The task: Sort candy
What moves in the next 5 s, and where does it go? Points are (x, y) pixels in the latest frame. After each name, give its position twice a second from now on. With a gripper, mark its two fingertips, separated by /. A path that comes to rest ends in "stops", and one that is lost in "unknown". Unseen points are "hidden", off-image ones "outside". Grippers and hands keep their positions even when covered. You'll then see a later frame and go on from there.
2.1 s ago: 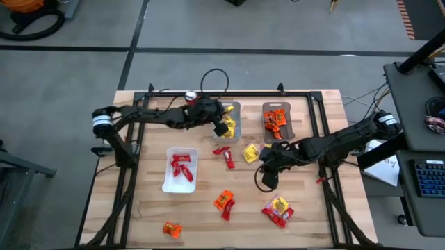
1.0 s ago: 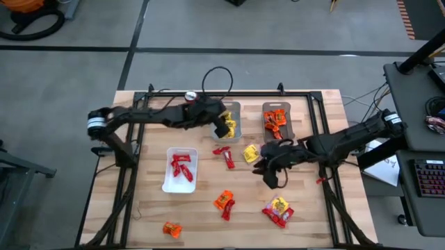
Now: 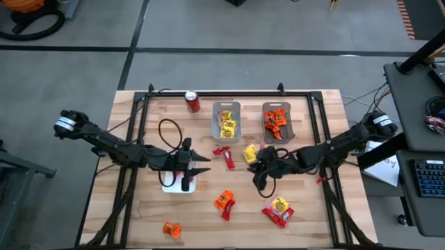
red candy bar: (229, 159) (229, 159) (229, 159) (229, 159) (229, 159) (229, 159) hidden hidden (229, 169) (226, 174) (224, 176)
robot's left gripper: (211, 161)/(211, 168) (212, 161)/(212, 168) (214, 164)/(214, 170) (217, 165)/(216, 172) (203, 155)/(204, 162) (203, 155)/(203, 162) (203, 154)/(203, 161) (204, 155)/(204, 162) (212, 160)/(212, 167) (221, 165)/(221, 176) (223, 173)/(223, 179)
robot's right gripper: (248, 169)/(249, 167) (257, 169)/(258, 167) (272, 190)/(273, 188) (257, 176)/(258, 174) (243, 171)/(245, 169) (231, 164)/(236, 159) (228, 165)/(234, 159) (231, 164)/(232, 163) (234, 174)/(234, 173) (232, 179)/(232, 178) (230, 181)/(230, 180)

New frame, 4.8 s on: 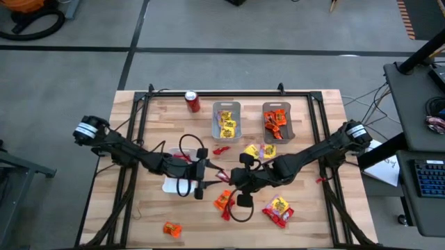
red candy bar: (224, 176) (223, 176) (191, 164) (184, 162) (185, 162) (185, 162) hidden hidden (185, 162) stops
yellow candy packet: (251, 153) (251, 153) (251, 153) (251, 153) (251, 153) (251, 153) hidden hidden hidden (233, 176) (234, 182)
robot's left gripper: (224, 171)/(223, 181) (222, 175)/(222, 176) (190, 164)/(191, 165) (177, 160)/(177, 161) (177, 158)/(178, 164) (192, 157)/(193, 165) (205, 160)/(205, 169) (207, 158)/(208, 167) (209, 160)/(209, 168) (213, 167)/(213, 176) (225, 175)/(224, 184)
robot's right gripper: (230, 182)/(231, 181) (229, 182)/(229, 178) (231, 183)/(231, 173) (231, 183)/(232, 172) (239, 176)/(241, 167) (242, 159)/(247, 151) (244, 155)/(250, 148) (245, 157)/(250, 151) (246, 155)/(246, 155) (233, 176)/(233, 176) (233, 185)/(233, 185)

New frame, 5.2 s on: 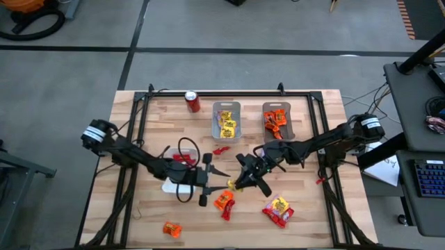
yellow candy packet: (234, 185) (235, 182) (233, 164) (231, 146) (227, 117) (231, 118) (231, 123) stops
robot's left gripper: (230, 178)/(229, 187) (231, 182)/(231, 182) (226, 163)/(226, 163) (225, 145)/(225, 145) (223, 119)/(223, 119) (226, 115)/(227, 116) (226, 114)/(228, 121) (226, 143)/(226, 151) (223, 155)/(224, 163) (221, 151)/(223, 161) (218, 148)/(220, 157)
robot's right gripper: (233, 188)/(233, 188) (234, 187)/(234, 187) (233, 163)/(233, 163) (238, 151)/(239, 144) (244, 146)/(247, 138) (246, 147)/(250, 139) (247, 147)/(251, 140) (248, 154)/(251, 146) (248, 157)/(251, 150) stops

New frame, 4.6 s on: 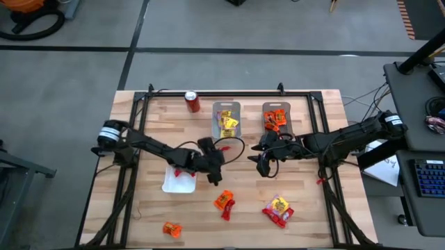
red candy bar: (221, 150) (222, 150) (222, 152) (220, 159) (198, 170) (184, 175) (181, 177) stops
robot's left gripper: (220, 151)/(222, 161) (218, 149)/(220, 157) (219, 153)/(219, 155) (219, 164)/(219, 164) (190, 172)/(190, 172) (177, 176)/(177, 176) (177, 175)/(177, 178) (182, 169)/(182, 174) (195, 164)/(194, 170) stops
robot's right gripper: (248, 157)/(251, 150) (248, 157)/(251, 150) (248, 157)/(251, 150) (248, 157)/(251, 150) (248, 157)/(251, 150) (248, 157)/(251, 150) (248, 158)/(251, 151) (255, 179)/(259, 173) (278, 206)/(283, 199) (285, 212)/(290, 204) (280, 210)/(284, 202)

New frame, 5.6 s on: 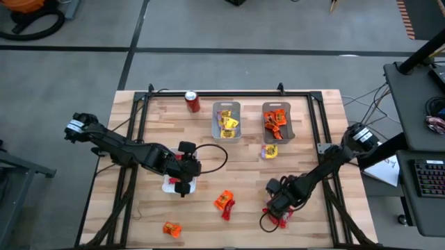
yellow and purple candy packet: hidden hidden (247, 152) (231, 122) (227, 116) stops
orange candy packet: (172, 229) (172, 229) (172, 229) (172, 229) (172, 229) (172, 229) (172, 229) (172, 229) (172, 231) (184, 196) (197, 161)
robot's left gripper: (199, 165)/(199, 171) (200, 165)/(200, 171) (198, 172)/(198, 178) (194, 176)/(194, 182) (188, 179)/(189, 185) (179, 196)/(179, 204) (170, 217)/(169, 230) (171, 221)/(170, 232) (172, 223)/(171, 231) (177, 218)/(177, 219) (198, 161)/(198, 161)
robot's right gripper: (279, 200)/(279, 200) (271, 188)/(271, 188) (249, 150)/(249, 150) (236, 120)/(236, 120) (231, 113)/(232, 112) (232, 114)/(235, 110) (229, 132)/(232, 126) (232, 145)/(234, 139) (233, 155)/(235, 148) (241, 166)/(242, 160) (234, 173)/(234, 166)

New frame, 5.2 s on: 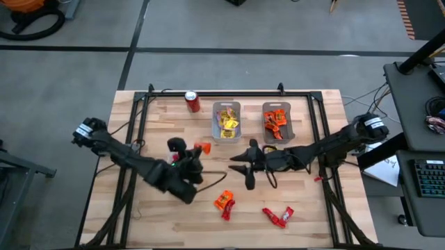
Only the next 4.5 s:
orange candy packet: (202, 147) (214, 148) (222, 147) (222, 148) (243, 133) (266, 119) (275, 119) (276, 120) hidden (274, 119)
robot's left gripper: (201, 148)/(201, 148) (211, 146)/(211, 146) (222, 148)/(222, 148) (222, 149)/(223, 150) (216, 145)/(219, 150) (211, 152)/(212, 156) (207, 163)/(207, 166) (208, 164)/(208, 166) (212, 168)/(213, 170) (217, 170)/(217, 172)
robot's right gripper: (229, 166)/(230, 160) (226, 154)/(228, 148) (224, 149)/(227, 144) (225, 148)/(225, 148) (236, 138)/(236, 138) (276, 112)/(276, 112) (275, 111)/(277, 110) (277, 110)/(281, 109) (260, 132)/(262, 129) (262, 174)/(263, 171)

